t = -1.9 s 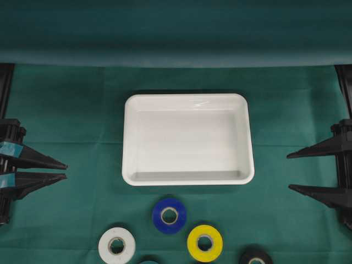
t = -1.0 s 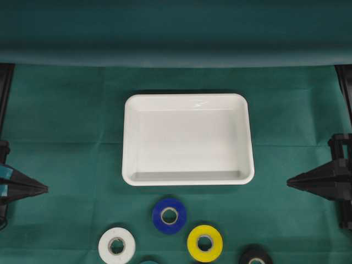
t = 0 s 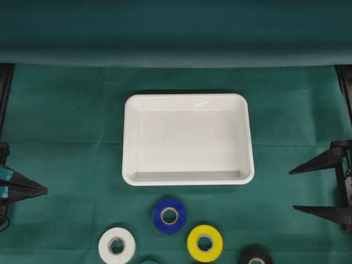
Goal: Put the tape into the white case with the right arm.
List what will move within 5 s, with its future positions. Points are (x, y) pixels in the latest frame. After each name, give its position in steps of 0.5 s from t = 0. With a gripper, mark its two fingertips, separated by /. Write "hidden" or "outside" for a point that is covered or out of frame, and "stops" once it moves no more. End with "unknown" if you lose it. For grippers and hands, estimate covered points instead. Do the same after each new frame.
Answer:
right gripper: (289, 173)/(293, 207) (292, 176)/(297, 209) (285, 192)/(293, 224) (278, 208)/(289, 240) (265, 221)/(278, 253) (251, 230)/(264, 261) (245, 233)/(258, 263) (239, 236)/(252, 263) (239, 241)/(252, 263) (243, 246)/(255, 263) (244, 249)/(253, 263)

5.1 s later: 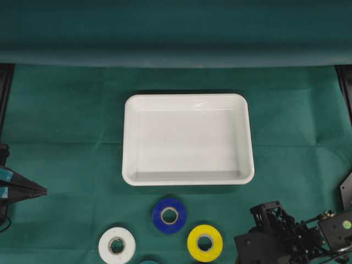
black tape roll: (252, 263) (241, 229) (230, 190) (228, 159) (226, 157) (223, 159) stops
right gripper: (244, 249)/(253, 263) (235, 214)/(240, 237) (227, 176)/(227, 205) (228, 144)/(223, 173) (227, 141)/(223, 171) (238, 140)/(234, 172) (276, 143)/(272, 171) (283, 152)/(281, 182) (284, 188)/(289, 219) (284, 194)/(290, 225) (270, 201)/(277, 232)

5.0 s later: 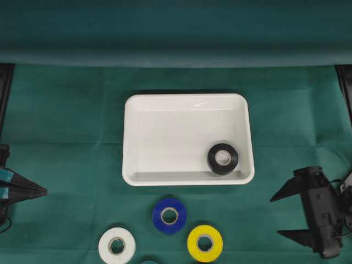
teal tape roll: (149, 263) (149, 263) (149, 263) hidden hidden hidden hidden hidden hidden hidden (148, 170)
right gripper: (270, 201)/(277, 232) (219, 210)/(225, 243) (168, 223)/(175, 255) (140, 240)/(147, 263) (139, 241)/(146, 263) (138, 243)/(145, 263) (141, 249)/(147, 263) (143, 255)/(150, 263) (145, 240)/(150, 250) (147, 200)/(147, 219) (148, 161)/(144, 188)

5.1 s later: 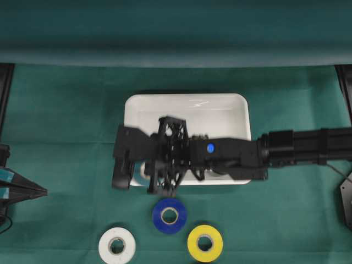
teal tape roll: (148, 170) (150, 159) (152, 157) stops
right gripper: (148, 156)/(144, 184) (150, 145)/(146, 174) (150, 141)/(144, 171) (162, 139)/(156, 171) (204, 144)/(199, 175) (251, 154)/(248, 183) (265, 170)/(266, 200) (279, 187)/(284, 218) (282, 198)/(289, 229) (270, 202)/(277, 233) (238, 208)/(245, 239)

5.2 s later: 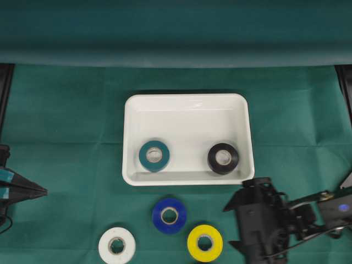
yellow tape roll: (205, 243) (205, 243) (205, 243) hidden (205, 243) (203, 241) (201, 236) (200, 229) (196, 186) (194, 167) (192, 148)
right gripper: (223, 211)/(229, 243) (211, 214)/(217, 247) (198, 217)/(204, 251) (195, 221)/(202, 258) (198, 228)/(204, 259) (197, 227)/(203, 257) (196, 222)/(201, 252) (196, 215)/(199, 244) (195, 172)/(193, 201) (194, 152)/(189, 180) (193, 132)/(186, 160)

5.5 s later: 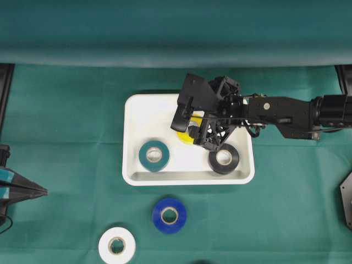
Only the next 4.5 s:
right gripper: (192, 113)/(182, 141) (223, 116)/(215, 144) (255, 123)/(248, 149) (274, 135)/(268, 163) (278, 154)/(276, 185) (277, 196)/(285, 226) (271, 214)/(281, 245) outside outside outside

